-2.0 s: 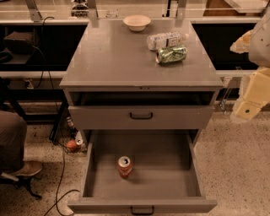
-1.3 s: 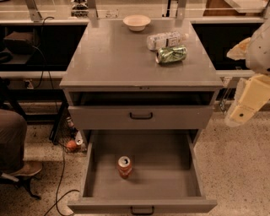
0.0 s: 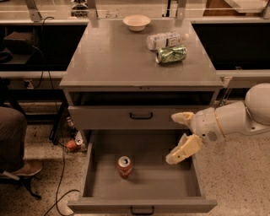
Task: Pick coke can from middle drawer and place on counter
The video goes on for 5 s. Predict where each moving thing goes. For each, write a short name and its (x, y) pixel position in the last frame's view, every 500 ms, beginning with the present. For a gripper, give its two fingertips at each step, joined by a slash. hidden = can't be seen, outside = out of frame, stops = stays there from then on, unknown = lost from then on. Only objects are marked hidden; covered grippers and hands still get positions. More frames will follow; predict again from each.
robot gripper: (172, 117)/(167, 161) (172, 118)/(167, 162) (170, 127)/(163, 172) (166, 139)/(156, 183) (163, 142)/(152, 184) (161, 142)/(151, 183) (156, 144)/(147, 183) (146, 146)/(139, 186) (136, 149)/(130, 189) (130, 148)/(125, 188) (126, 147)/(121, 186)

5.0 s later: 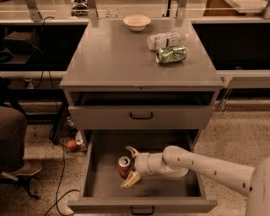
red coke can: (125, 167) (125, 167) (124, 167) (126, 165) (135, 161) (145, 156) (156, 150) (167, 136) (177, 121) (185, 107) (188, 93)
robot gripper: (126, 147)/(121, 186) (125, 151)/(120, 184) (122, 157)/(119, 176) (125, 155)/(122, 173) (132, 151)/(130, 168) (142, 145)/(141, 164) (153, 139)/(151, 159) (163, 123)/(161, 145) (173, 108)/(171, 131) (181, 93)/(179, 116) (184, 78)/(181, 102)

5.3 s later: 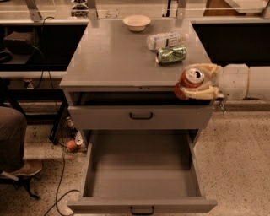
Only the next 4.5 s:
red coke can: (189, 84) (188, 73) (187, 61) (183, 62) (181, 62) (181, 61) (181, 61) (183, 62) stops
robot gripper: (186, 68)/(183, 92) (185, 57)/(182, 79) (184, 45)/(181, 66) (180, 47)/(178, 65) (178, 47)/(175, 64) (178, 47)/(175, 63) (178, 47)/(175, 63) (185, 44)/(183, 69) (197, 42)/(192, 72) (206, 41)/(197, 73)

